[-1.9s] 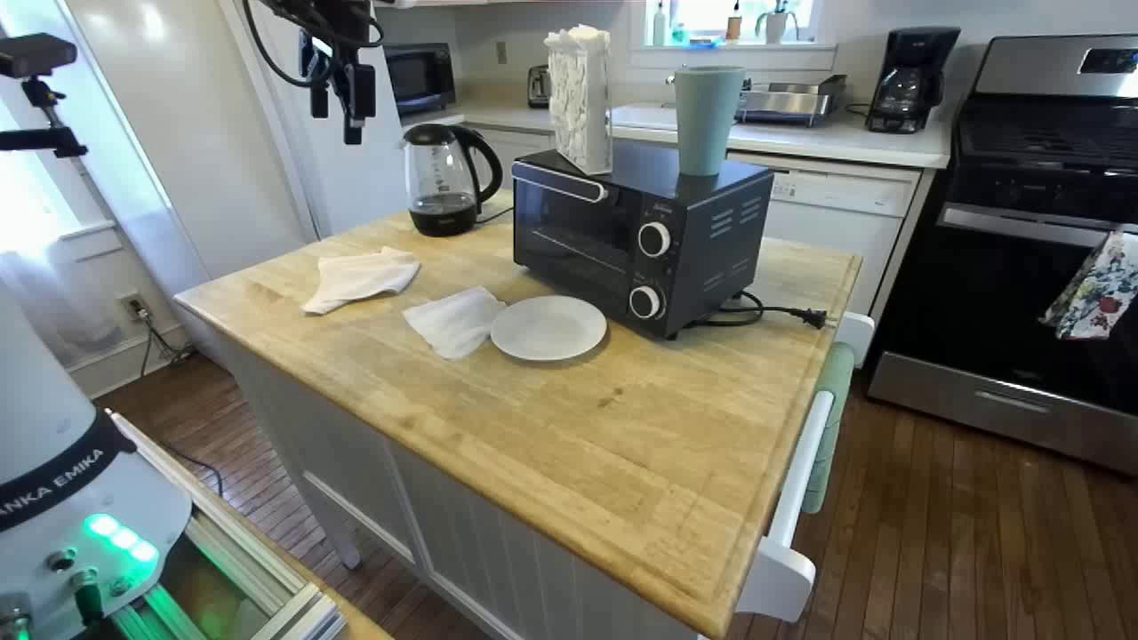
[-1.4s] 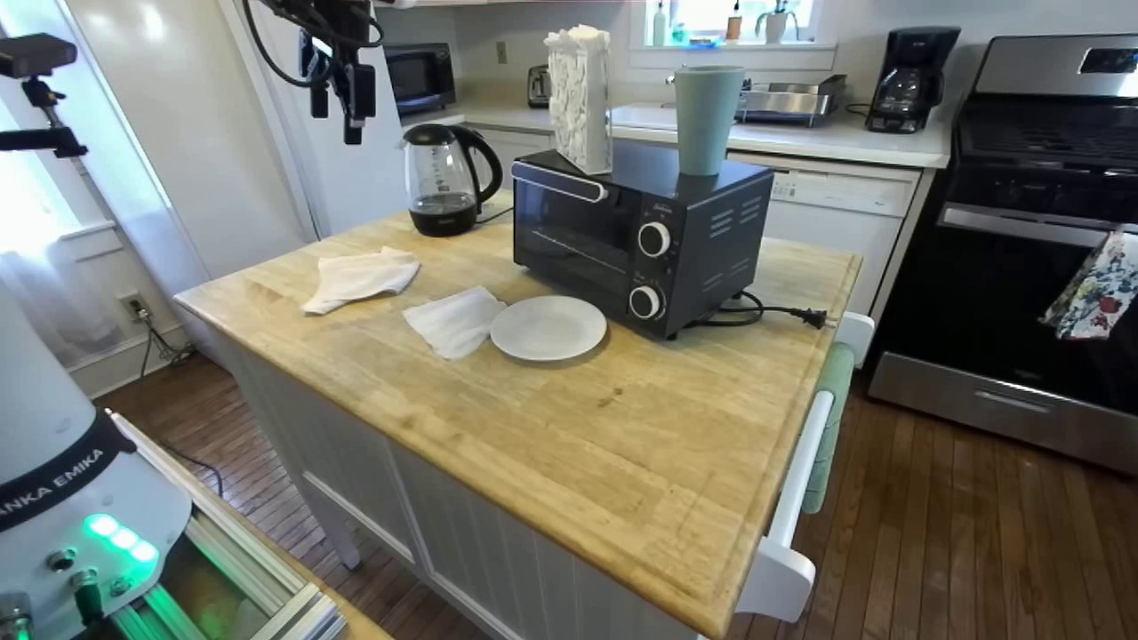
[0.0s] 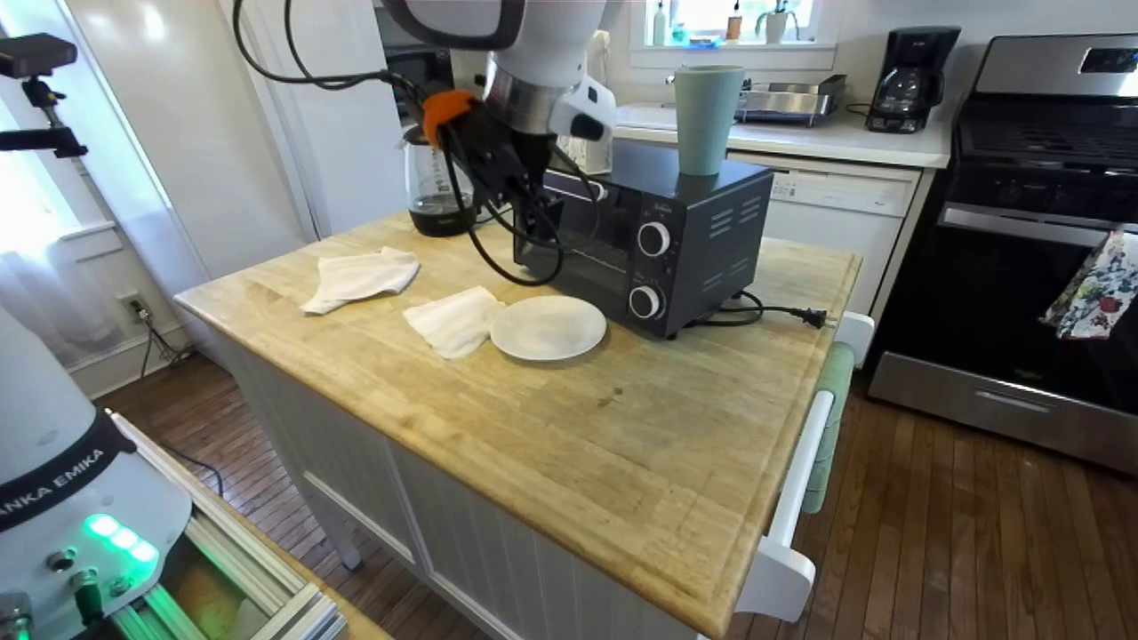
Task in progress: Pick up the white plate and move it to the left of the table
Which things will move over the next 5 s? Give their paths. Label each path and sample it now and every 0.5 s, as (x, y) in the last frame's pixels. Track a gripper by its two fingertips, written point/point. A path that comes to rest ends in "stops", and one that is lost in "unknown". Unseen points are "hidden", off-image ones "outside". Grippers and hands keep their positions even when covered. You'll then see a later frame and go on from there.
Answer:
white plate: (548, 329) (548, 329) (548, 329) (548, 329) (548, 329) (548, 329) (546, 329) (541, 325) (531, 318) (513, 303) (494, 272)
gripper: (524, 254)/(483, 211) (534, 277)/(495, 234) (534, 285)/(495, 240) (567, 327)/(528, 277) (587, 351)/(547, 303) (596, 361)/(559, 313) (590, 362)/(554, 314) (581, 355)/(554, 317) (567, 342)/(559, 329) (548, 323)/(547, 321) (529, 298)/(528, 295)

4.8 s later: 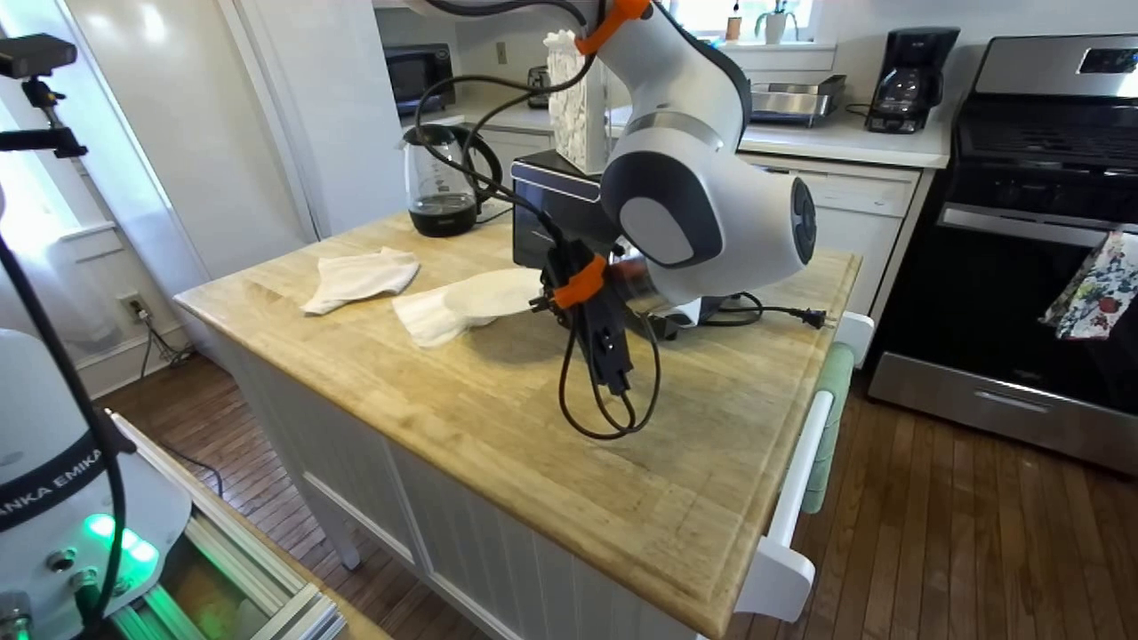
white plate: (501, 292) (483, 242) (441, 230) (387, 237) (333, 244) (330, 230) (327, 215) (339, 220) (358, 237) (365, 248) (367, 245)
gripper: (534, 311)/(533, 308) (521, 267)/(520, 264) (497, 245)/(496, 242) (424, 262)/(423, 259) (367, 260)/(366, 258) (360, 258)/(359, 255) (356, 237)/(354, 234) (369, 219)/(368, 216) (378, 242)/(377, 240) stops

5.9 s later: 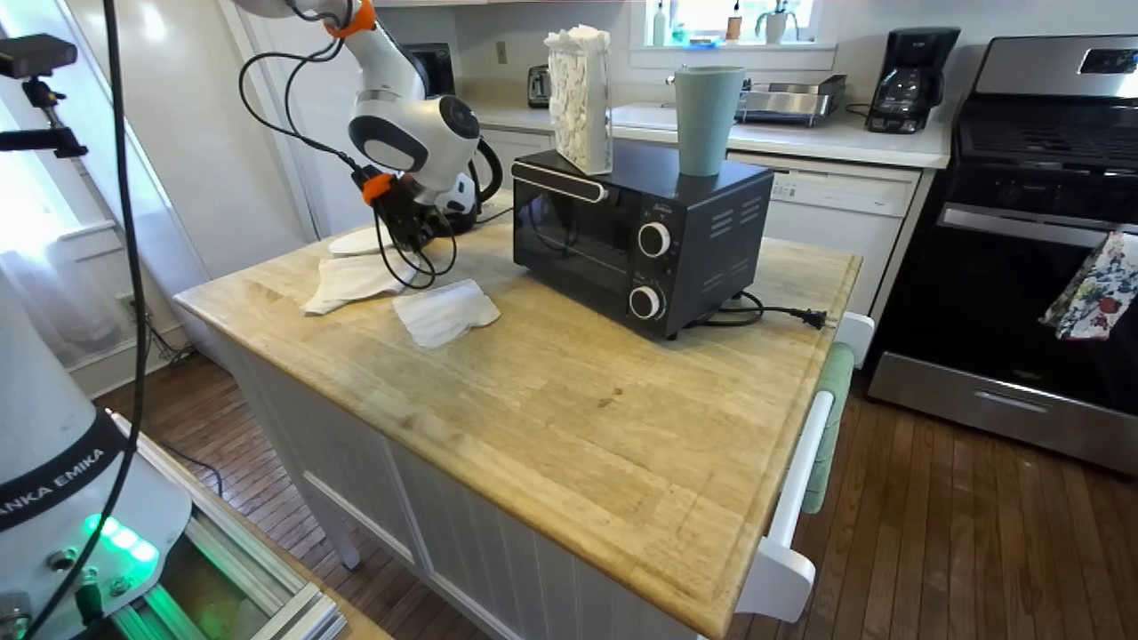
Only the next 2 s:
gripper: (405, 247)/(386, 221) (415, 252)/(388, 220) (384, 248)/(347, 220) (358, 214)/(317, 188) (320, 179)/(277, 140)

